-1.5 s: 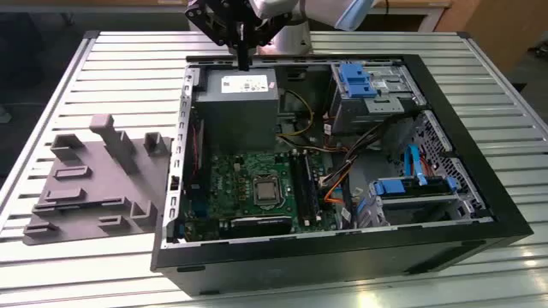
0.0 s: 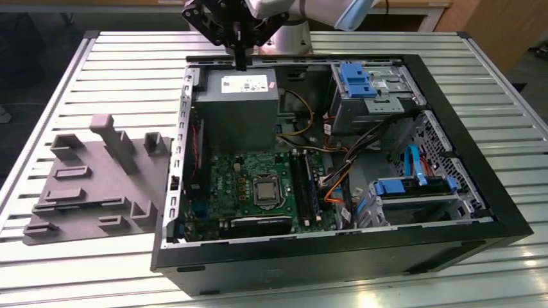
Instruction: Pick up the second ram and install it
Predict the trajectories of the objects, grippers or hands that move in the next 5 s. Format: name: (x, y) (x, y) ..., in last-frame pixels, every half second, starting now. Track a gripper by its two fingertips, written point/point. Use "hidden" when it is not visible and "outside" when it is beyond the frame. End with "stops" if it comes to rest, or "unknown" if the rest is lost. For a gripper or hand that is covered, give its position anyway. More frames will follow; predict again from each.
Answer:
gripper: (242, 69)/(241, 69) (241, 69)/(241, 69) (240, 69)/(240, 69) (240, 69)/(239, 69) (239, 69)/(238, 69) (238, 70)/(237, 70) (235, 70)/(234, 70) (230, 70)/(230, 70) (226, 70)/(225, 70) (221, 70)/(221, 70) (216, 70)/(216, 70)

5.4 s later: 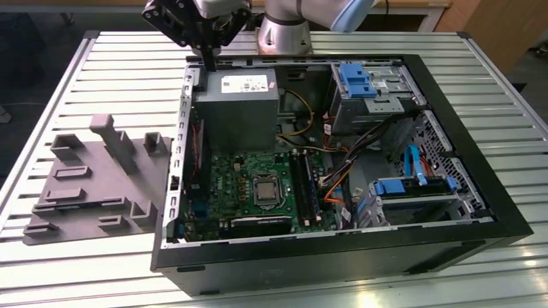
gripper: (212, 70)/(212, 70) (206, 70)/(206, 70) (201, 70)/(201, 70) (195, 70)/(195, 70) (189, 70)/(189, 70) (184, 70)/(184, 70) (181, 70)/(180, 71) (177, 71)/(177, 71) (172, 71)/(172, 71) (168, 71)/(168, 71) (163, 71)/(163, 71)

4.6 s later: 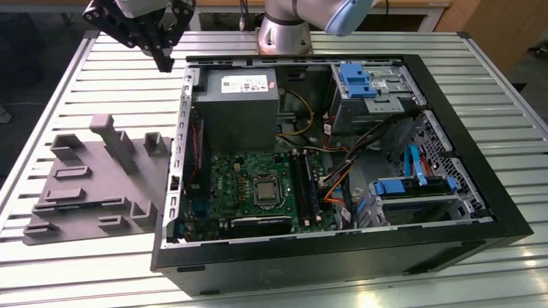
gripper: (168, 71)/(167, 71) (162, 71)/(162, 71) (157, 71)/(157, 71) (155, 71)/(154, 71) (151, 72)/(151, 72) (146, 72)/(145, 72) (140, 72)/(140, 72) (135, 72)/(134, 72) (129, 73)/(129, 73) (123, 73)/(123, 73) (118, 73)/(118, 73)

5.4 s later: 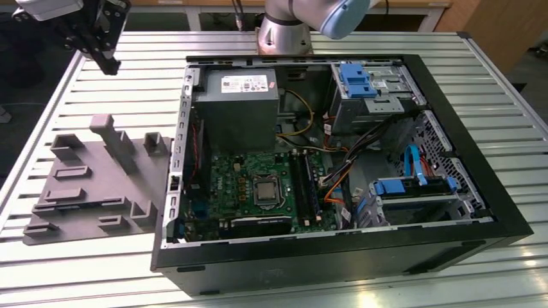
gripper: (115, 74)/(114, 74) (111, 74)/(110, 74) (107, 74)/(106, 74) (102, 75)/(102, 75) (99, 76)/(99, 76) (97, 76)/(96, 76) (94, 77)/(93, 77) (91, 77)/(90, 77) (87, 78)/(87, 78) (83, 78)/(82, 78) (78, 79)/(77, 79)

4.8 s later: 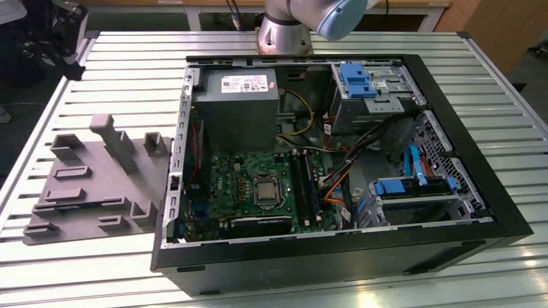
gripper: (80, 79)/(79, 79) (75, 79)/(74, 79) (71, 80)/(70, 80) (66, 80)/(66, 80) (62, 80)/(62, 80) (58, 80)/(57, 80) (55, 81)/(54, 81) (53, 82)/(53, 82) (52, 86)/(51, 86) (51, 91)/(50, 91) (50, 96)/(50, 96)

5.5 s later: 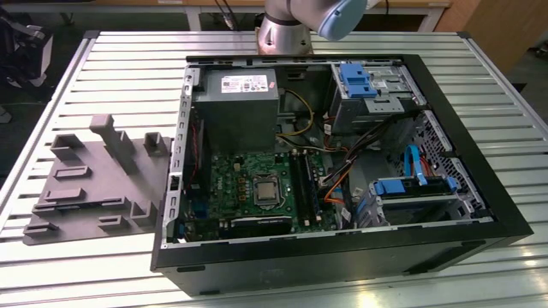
gripper: (50, 100)/(49, 100) (50, 104)/(50, 104) (50, 106)/(50, 106) (50, 108)/(50, 108) (51, 110)/(50, 110) (51, 111)/(50, 111) (51, 113)/(51, 113) (51, 114)/(51, 114) stops

